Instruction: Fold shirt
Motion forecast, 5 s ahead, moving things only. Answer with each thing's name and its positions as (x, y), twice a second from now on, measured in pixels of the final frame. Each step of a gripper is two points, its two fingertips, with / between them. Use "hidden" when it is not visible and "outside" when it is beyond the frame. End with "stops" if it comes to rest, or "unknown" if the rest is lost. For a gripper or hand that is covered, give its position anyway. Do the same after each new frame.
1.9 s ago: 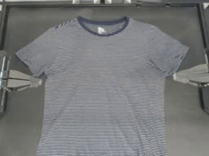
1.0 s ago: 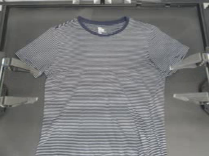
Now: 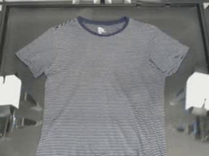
navy and white striped T-shirt: (103, 87) (103, 87) (103, 87) (103, 87) (103, 87) (103, 87) (103, 87) (103, 87) (103, 86) (103, 80) (103, 65)
left gripper: (41, 109)/(41, 123) (39, 126)/(37, 141) (40, 141)/(38, 155) (45, 146)/(43, 155) (47, 149)/(46, 155) (48, 151)/(47, 155) (47, 153)/(47, 155) (44, 154)/(44, 155) (38, 148)/(39, 151) (36, 125)/(36, 127) (35, 87)/(36, 89)
right gripper: (170, 104)/(172, 127) (168, 120)/(167, 141) (166, 136)/(164, 153) (160, 141)/(158, 155) (158, 144)/(156, 155) (156, 148)/(155, 155) (156, 152)/(156, 155) (159, 154)/(158, 155) (166, 150)/(166, 152) (169, 128)/(169, 130) (166, 90)/(166, 92)

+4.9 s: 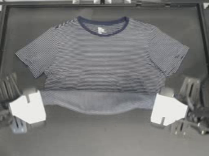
navy and white striped T-shirt: (103, 66) (103, 60) (103, 56) (103, 53) stops
left gripper: (35, 92)/(35, 94) (37, 63)/(38, 65) (42, 44)/(43, 46) (48, 28)/(49, 30) (51, 22)/(52, 24) (56, 28)/(57, 30) (58, 29)/(59, 34) (49, 28)/(51, 37) (36, 42)/(37, 53) (33, 50)/(32, 59) (33, 53)/(33, 60)
right gripper: (167, 95)/(166, 97) (163, 64)/(162, 66) (161, 44)/(160, 46) (159, 28)/(158, 30) (154, 20)/(153, 22) (151, 26)/(150, 28) (150, 26)/(148, 31) (156, 25)/(154, 33) (163, 35)/(162, 44) (170, 42)/(170, 52) (172, 46)/(172, 55)

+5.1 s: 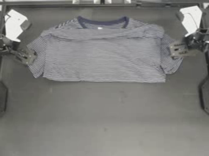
navy and white striped T-shirt: (104, 52) (104, 52) (104, 52) (104, 52) (105, 52) (105, 52) (106, 51) (107, 50) (107, 50) (108, 50) (109, 50)
left gripper: (34, 53)/(33, 61) (37, 56)/(36, 62) (40, 59)/(39, 64) (43, 61)/(43, 64) (45, 62)/(45, 64) (48, 59)/(48, 60) (57, 51)/(56, 53) (71, 48)/(71, 50) (81, 50)/(80, 52) (90, 51)/(89, 53) (98, 55)/(97, 57)
right gripper: (172, 47)/(172, 55) (171, 48)/(171, 56) (170, 48)/(170, 57) (170, 49)/(171, 56) (169, 50)/(170, 54) (163, 49)/(163, 51) (153, 42)/(154, 45) (141, 42)/(142, 44) (130, 41)/(131, 43) (122, 41)/(122, 43) (119, 43)/(119, 45)

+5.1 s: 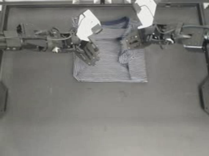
navy and white striped T-shirt: (110, 50) (110, 50) (110, 50) (110, 50) (110, 50) (110, 50) (110, 50) (110, 50) (110, 50) (110, 51) (107, 57)
left gripper: (99, 55)/(99, 57) (101, 50)/(104, 57) (95, 41)/(99, 47) (87, 53)/(90, 68) (83, 58)/(84, 75) (83, 62)/(84, 77) (84, 67)/(85, 80) (86, 73)/(86, 82) (86, 74)/(86, 80) (86, 77)/(86, 79) (82, 83)/(82, 85)
right gripper: (119, 43)/(119, 46) (113, 41)/(117, 49) (123, 34)/(125, 44) (131, 46)/(130, 57) (140, 53)/(136, 67) (140, 60)/(137, 74) (138, 66)/(136, 79) (136, 73)/(136, 84) (137, 75)/(136, 81) (137, 77)/(137, 79) (140, 80)/(140, 83)

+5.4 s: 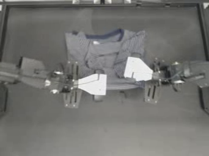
navy and white striped T-shirt: (105, 61) (104, 75) (101, 85) (101, 81) (101, 77) (102, 75) stops
left gripper: (80, 88)/(80, 90) (74, 98)/(74, 100) (66, 102)/(66, 104) (65, 84)/(65, 86) (65, 70)/(65, 72) (69, 66)/(69, 68) (74, 65)/(75, 68) (77, 60)/(79, 69) (76, 45)/(82, 59) (84, 42)/(89, 63) (94, 49)/(97, 69)
right gripper: (142, 83)/(142, 85) (145, 95)/(145, 97) (145, 101)/(144, 103) (141, 82)/(140, 84) (138, 69)/(137, 72) (135, 65)/(134, 67) (135, 64)/(134, 67) (136, 59)/(132, 66) (132, 50)/(128, 60) (135, 55)/(133, 63) (144, 59)/(146, 66)

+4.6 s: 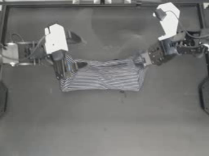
navy and white striped T-shirt: (102, 75) (102, 75) (102, 75) (102, 75) (102, 75) (101, 74) (100, 74) (100, 74) (99, 73) (105, 70) (111, 69)
left gripper: (86, 42)/(90, 64) (94, 50)/(98, 70) (97, 52)/(100, 71) (99, 54)/(103, 73) (99, 55)/(103, 74) (99, 57)/(102, 75) (96, 65)/(99, 75) (94, 71)/(94, 76) (93, 74)/(93, 77) (100, 74)/(100, 76) (109, 74)/(109, 76)
right gripper: (136, 56)/(134, 63) (144, 59)/(147, 67) (140, 64)/(144, 73) (137, 69)/(140, 79) (134, 72)/(136, 79) (133, 75)/(133, 78) (132, 75)/(132, 78) (132, 75)/(132, 78) (131, 73)/(131, 75) (134, 66)/(134, 68) (133, 65)/(134, 68)

